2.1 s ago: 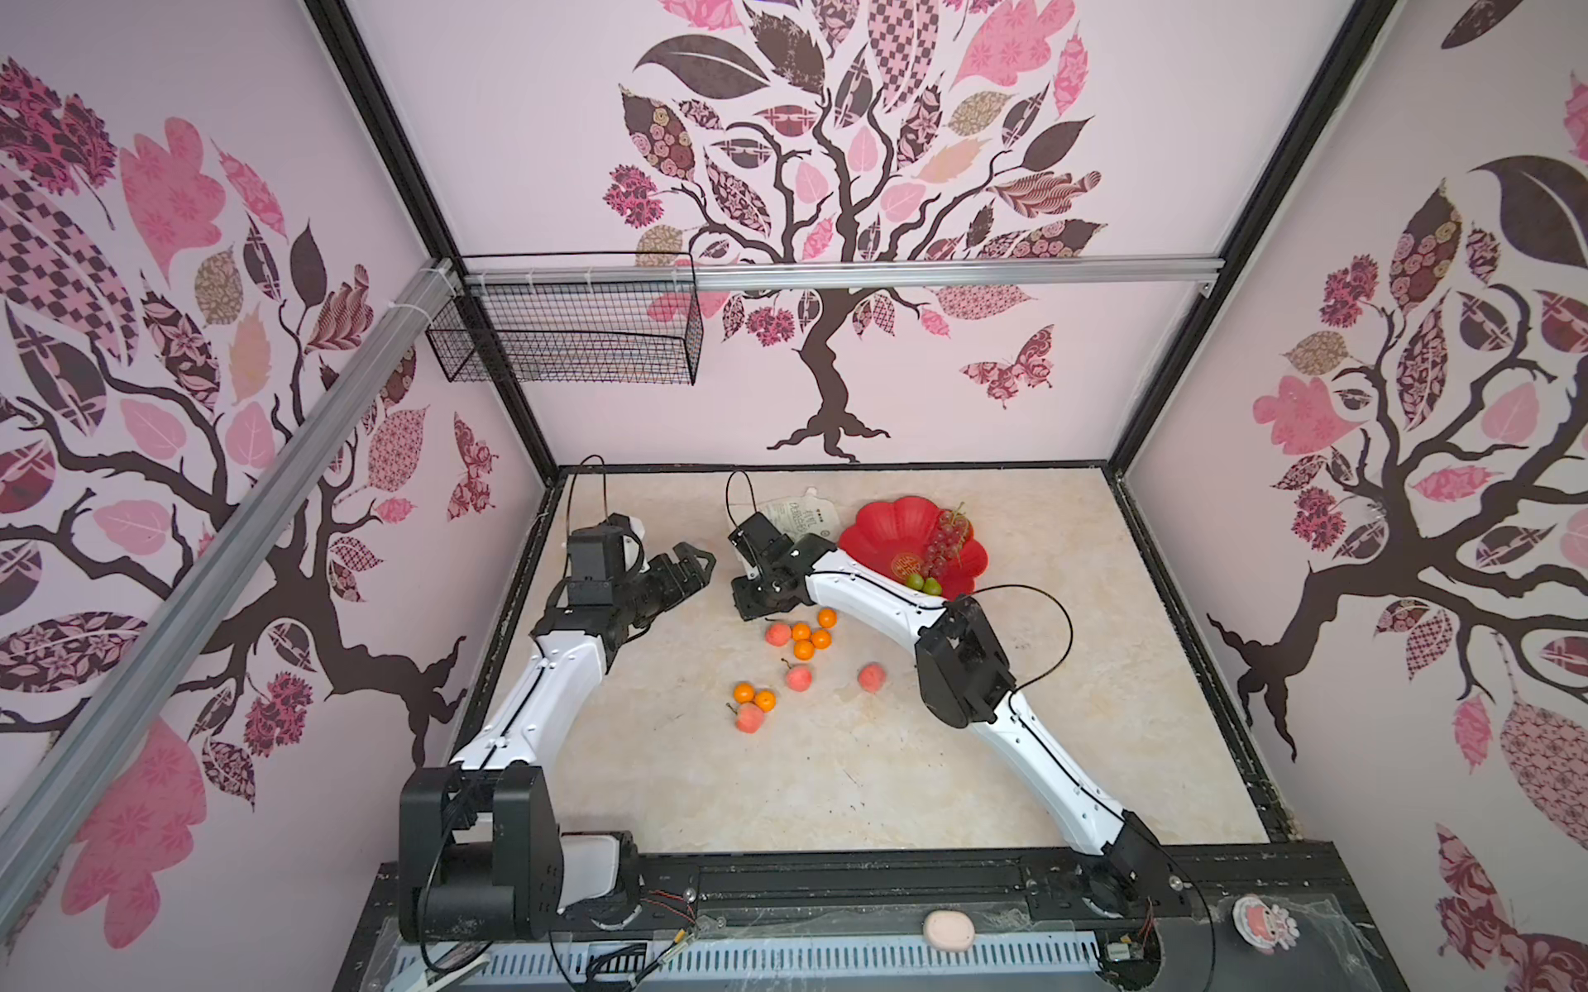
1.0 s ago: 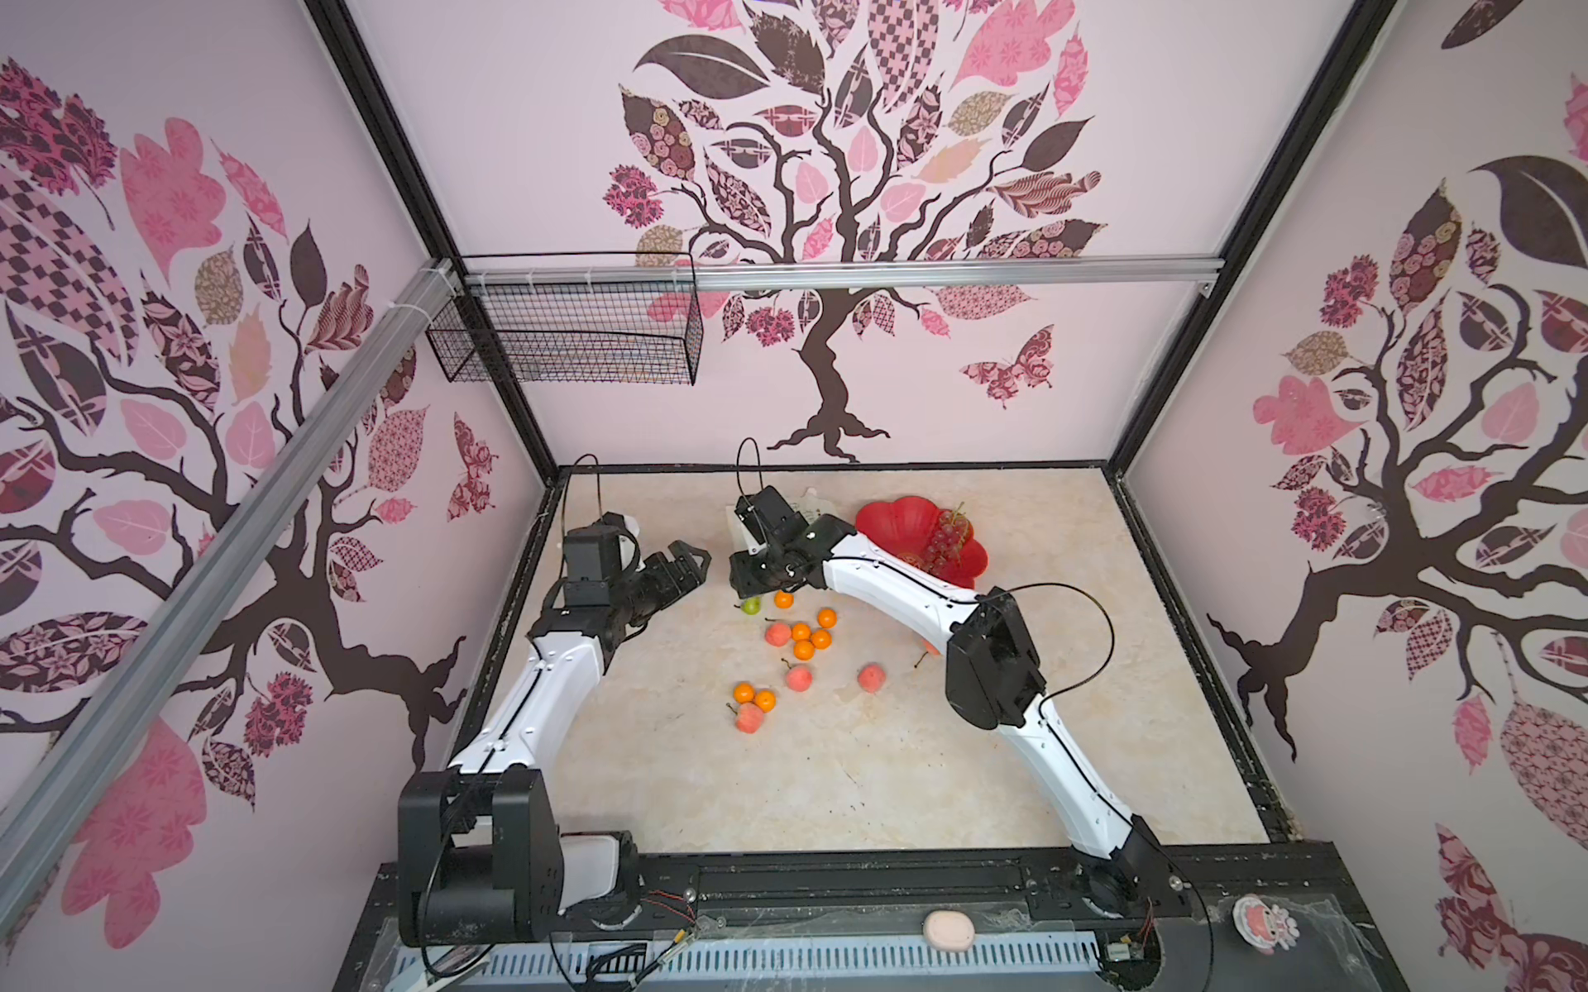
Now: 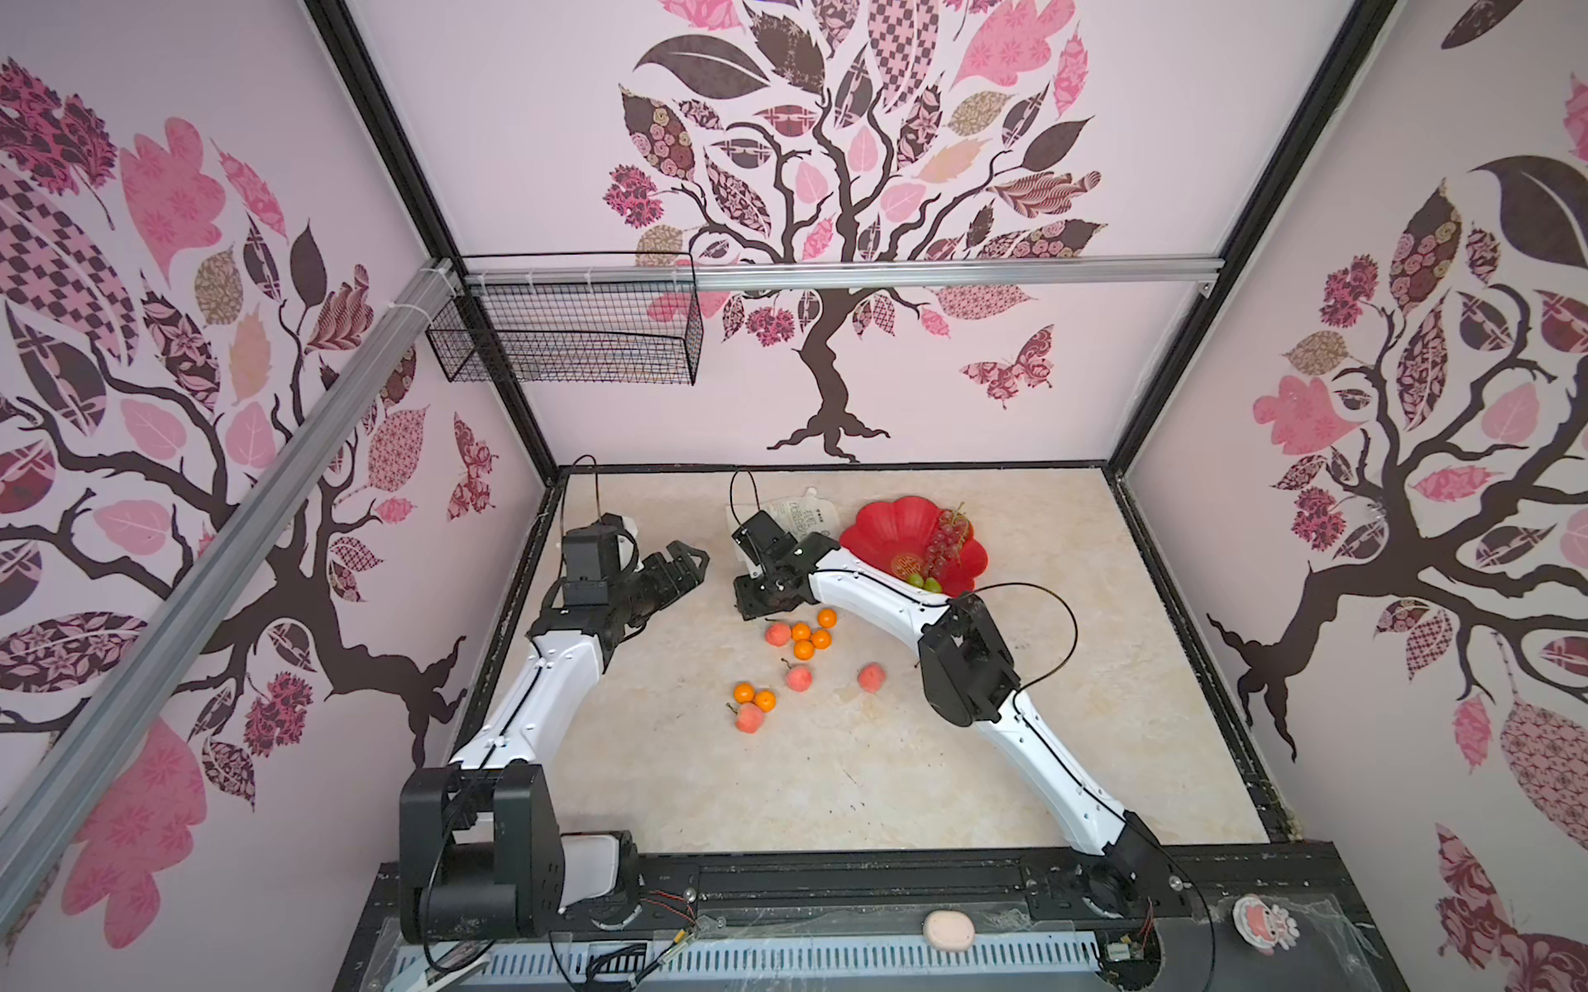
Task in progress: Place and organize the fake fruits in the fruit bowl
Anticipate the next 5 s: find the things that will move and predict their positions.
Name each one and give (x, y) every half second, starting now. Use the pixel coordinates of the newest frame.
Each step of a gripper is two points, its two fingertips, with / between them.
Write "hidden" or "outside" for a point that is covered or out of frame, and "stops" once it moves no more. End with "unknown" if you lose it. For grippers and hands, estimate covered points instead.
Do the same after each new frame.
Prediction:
robot's left gripper: (664, 587)/(706, 557) (665, 587)/(706, 557) (665, 587)/(706, 557) (663, 587)/(704, 556) (657, 583)/(698, 552) (708, 580)/(754, 558) (802, 580)/(851, 571) (877, 584)/(927, 584) stops
robot's right gripper: (738, 608)/(761, 602) (736, 609)/(759, 603) (736, 606)/(756, 601) (739, 606)/(753, 602) (740, 592)/(753, 589) (783, 558)/(796, 557) (896, 561)/(910, 563) (943, 563)/(957, 566) stops

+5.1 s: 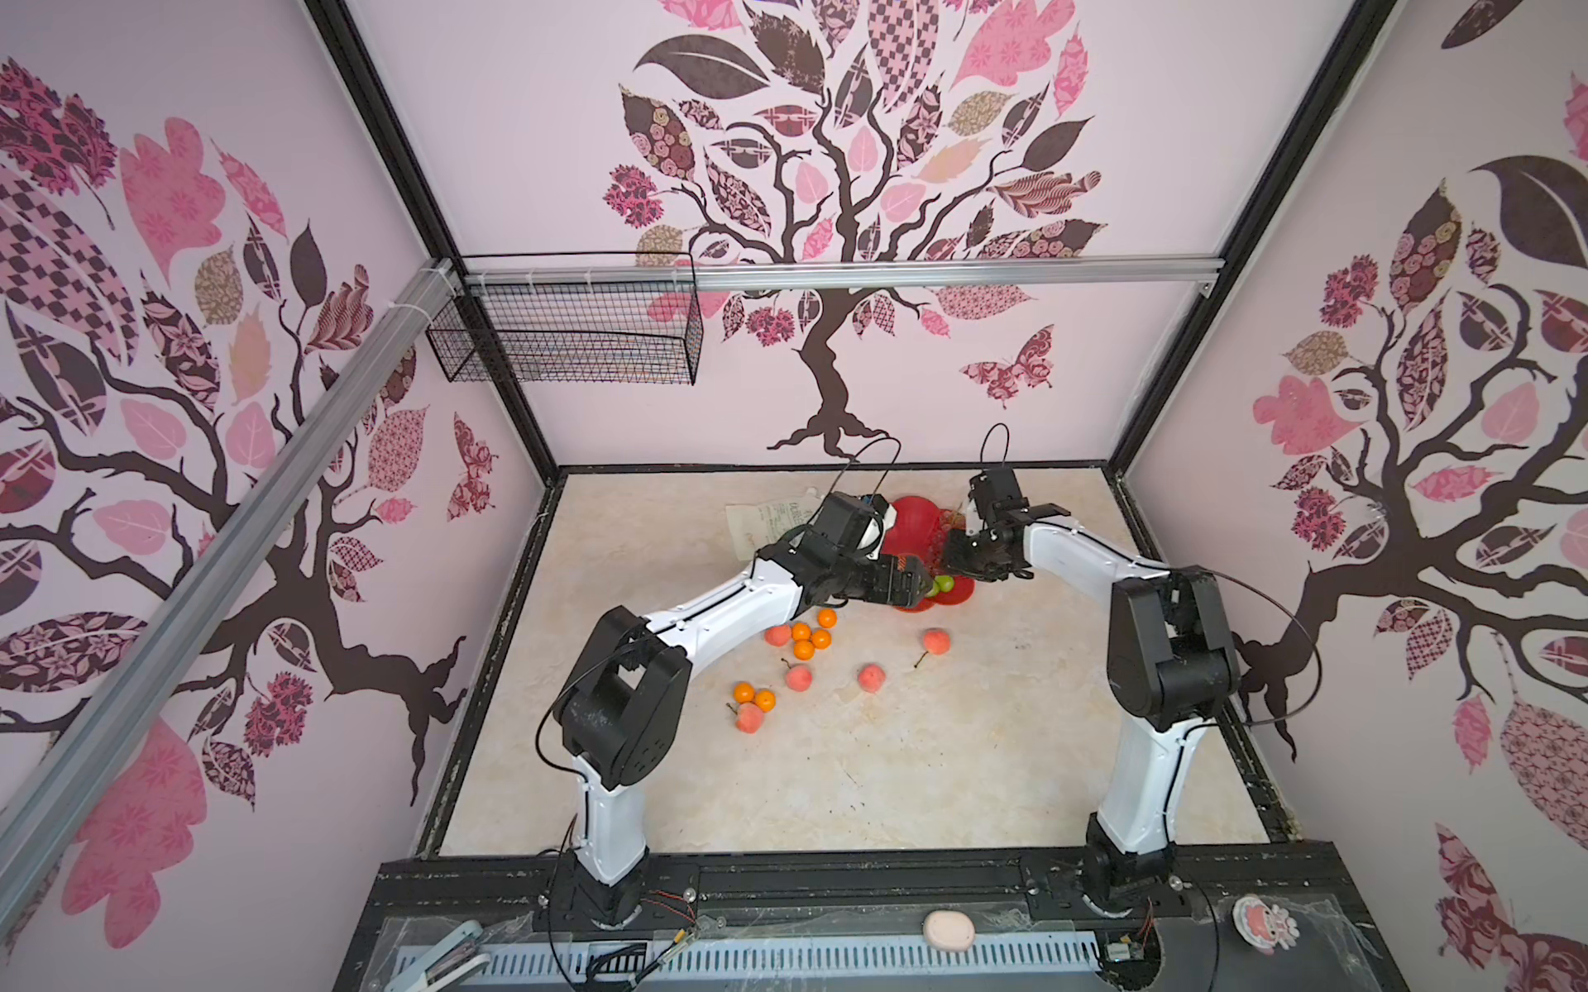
robot's left gripper: (876, 578)/(928, 583) (803, 539)/(857, 538) (733, 551)/(785, 539) (698, 560)/(744, 537) (695, 563)/(739, 538) (695, 564)/(740, 539) (698, 565)/(741, 540) (698, 565)/(741, 540) (694, 565)/(737, 539) (698, 562)/(739, 536) (758, 564)/(801, 548)
robot's right gripper: (940, 564)/(960, 569) (886, 547)/(907, 549) (805, 549)/(826, 547) (765, 570)/(785, 566) (751, 580)/(773, 573) (746, 583)/(767, 575) (752, 586)/(773, 578) (753, 582)/(770, 576) (751, 582)/(767, 577) (766, 560)/(782, 557) (835, 549)/(851, 551)

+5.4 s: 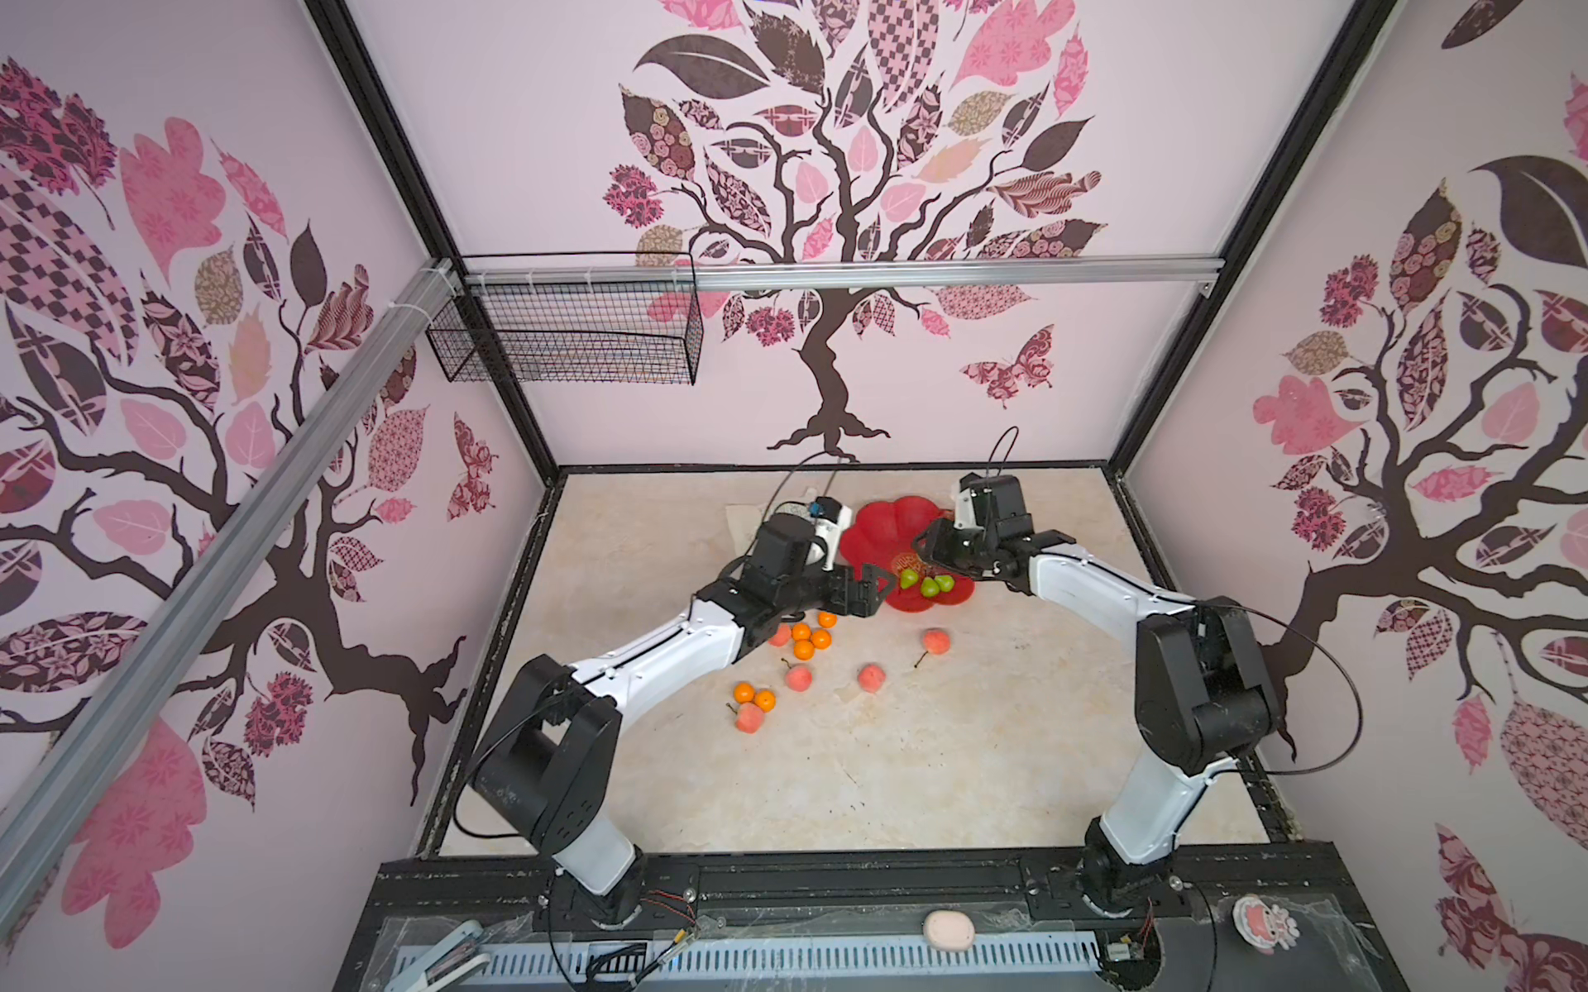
robot's left gripper: (843, 570)/(892, 579) (883, 563)/(932, 575) (871, 565)/(920, 570) (872, 570)/(921, 572) (845, 555)/(891, 547) (893, 591)/(941, 593) (879, 613)/(930, 612) (854, 591)/(903, 580) (850, 584)/(897, 571) stops
robot's right gripper: (912, 543)/(927, 549) (948, 555)/(964, 562) (949, 557)/(966, 563) (949, 559)/(970, 565) (935, 549)/(958, 554) (943, 623)/(971, 626) (928, 637)/(960, 641) (920, 637)/(953, 642) (923, 643)/(950, 647) (926, 645)/(952, 649) (939, 625)/(965, 629)

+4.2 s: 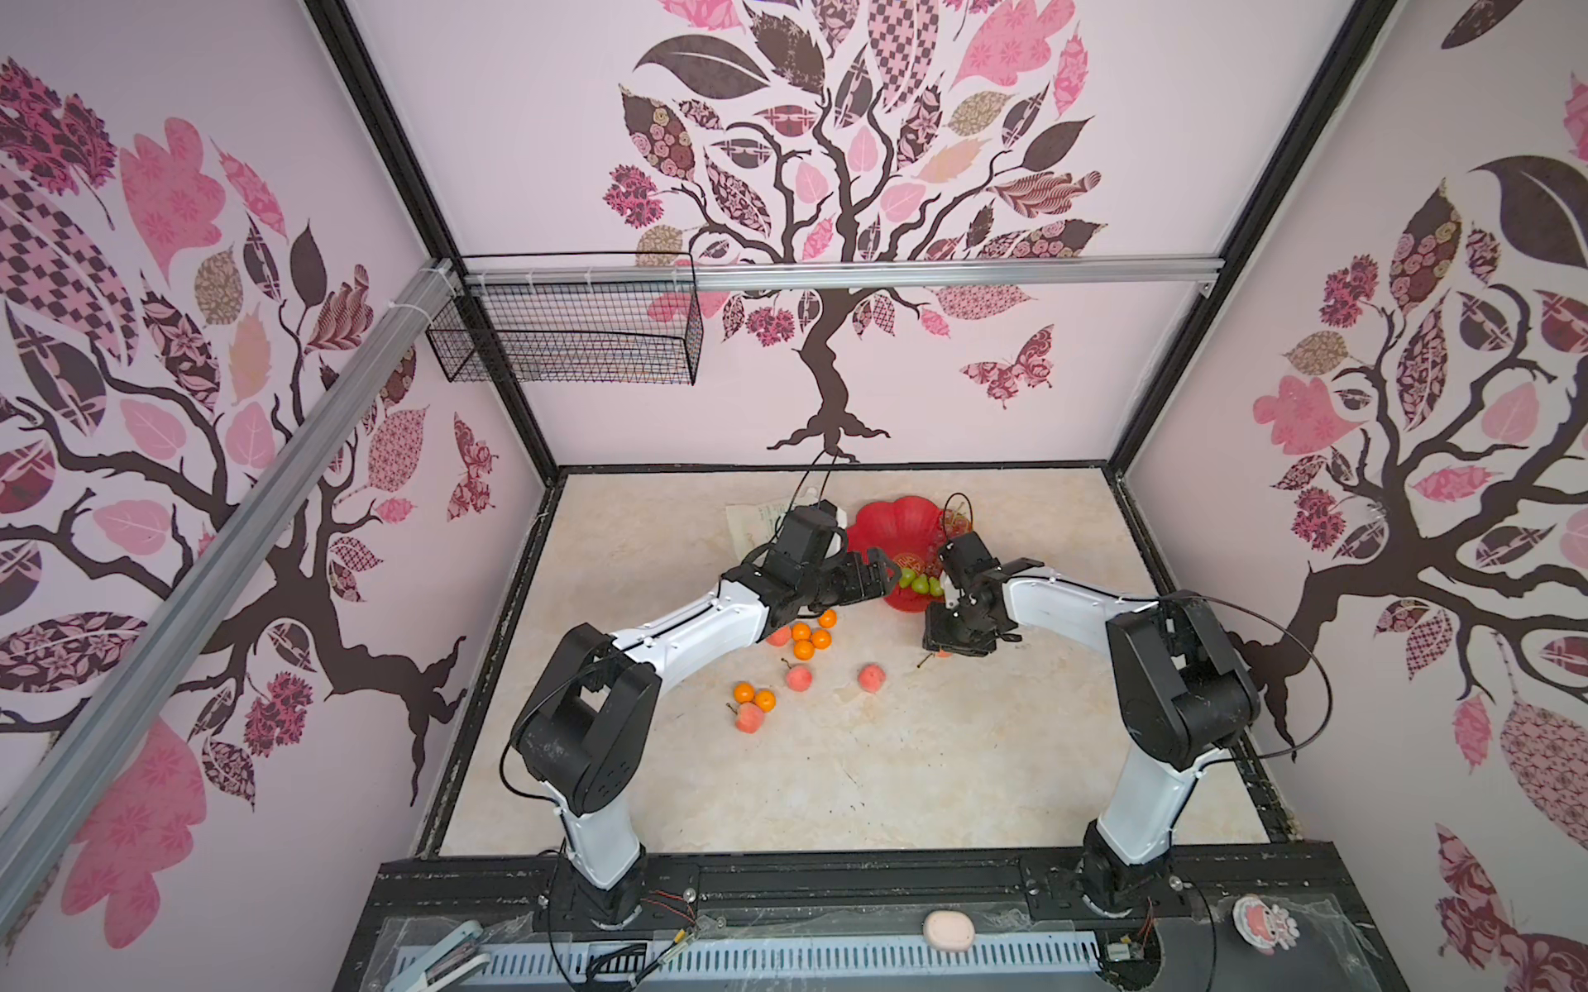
pink peach: (935, 640) hidden hidden hidden hidden hidden (908, 553) stops
robot's left gripper: (851, 585)/(898, 571) (850, 585)/(898, 572) (835, 568)/(883, 559) (789, 542)/(829, 523) (799, 550)/(835, 527) (825, 558)/(866, 538) (821, 561)/(863, 541) (777, 535)/(815, 512) (784, 530)/(820, 510) (812, 537)/(847, 531) (834, 562)/(853, 600)
robot's right gripper: (924, 645)/(951, 649) (930, 643)/(955, 647) (938, 605)/(964, 609) (908, 552)/(933, 556) (899, 534)/(922, 538) (898, 547)/(923, 550) (897, 545)/(923, 549) (895, 543)/(923, 546) (884, 592)/(914, 593) (887, 640)/(916, 645) (885, 659)/(913, 667)

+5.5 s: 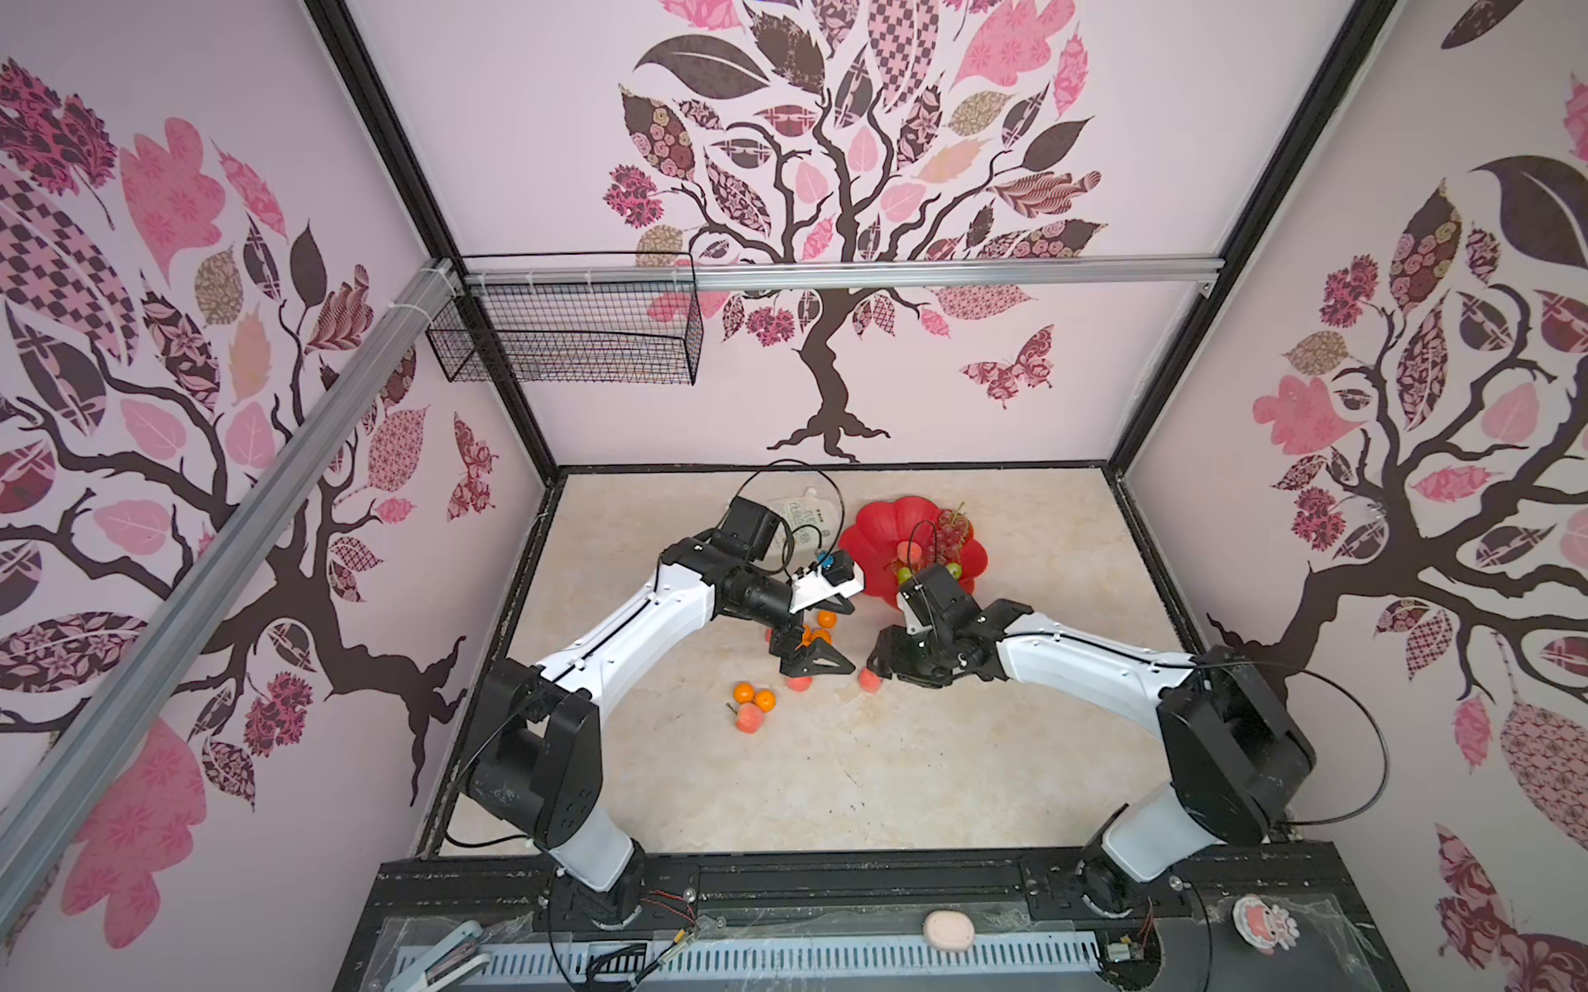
robot's left gripper: (850, 609)/(850, 667) (843, 615)/(844, 673) (837, 612)/(840, 670) (831, 607)/(838, 665) (829, 599)/(843, 653) (822, 567)/(856, 606) (818, 547)/(865, 564) (807, 528)/(851, 522) (822, 526)/(863, 518) (828, 546)/(874, 546) (824, 548)/(873, 549)
robot's right gripper: (867, 667)/(896, 674) (864, 673)/(894, 678) (859, 678)/(889, 682) (858, 680)/(887, 683) (863, 678)/(888, 680) (880, 647)/(906, 650) (907, 570)/(931, 576) (903, 529)/(927, 536) stops

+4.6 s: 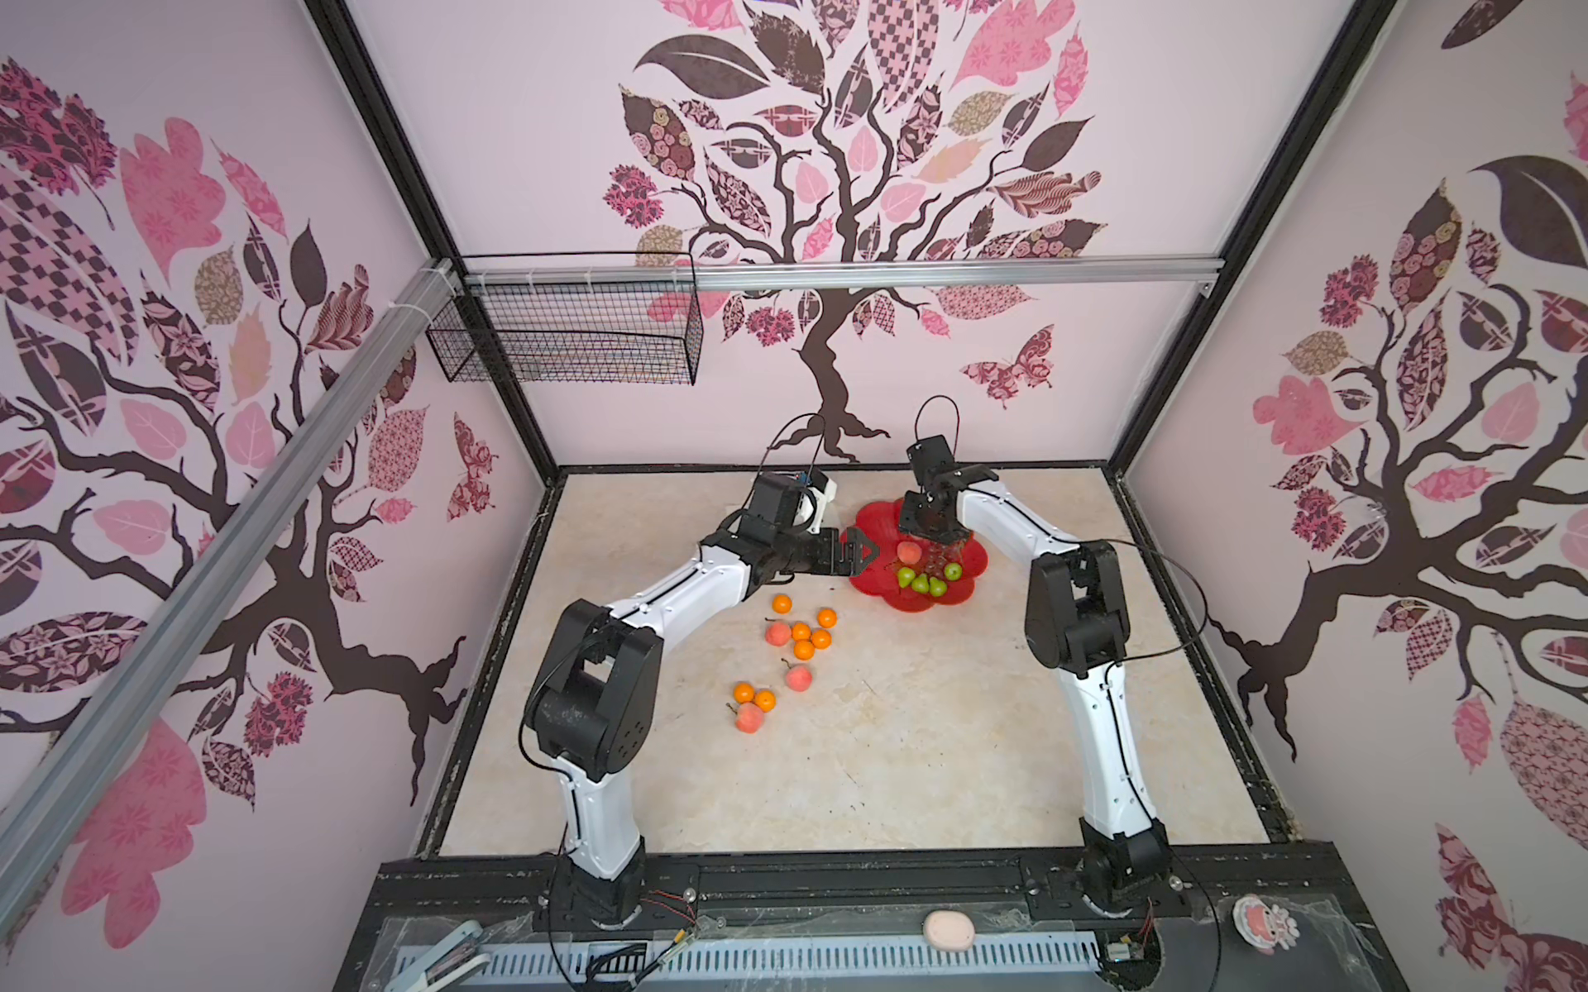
robot's left gripper: (827, 550)/(874, 550) (825, 542)/(874, 544) (792, 530)/(837, 531) (727, 500)/(770, 499) (720, 498)/(757, 510) (735, 533)/(756, 580) stops
robot's right gripper: (908, 524)/(932, 531) (908, 524)/(934, 531) (914, 522)/(941, 529) (846, 574)/(875, 575) (815, 666)/(846, 664) (796, 670)/(828, 668) (787, 675)/(821, 674) stops

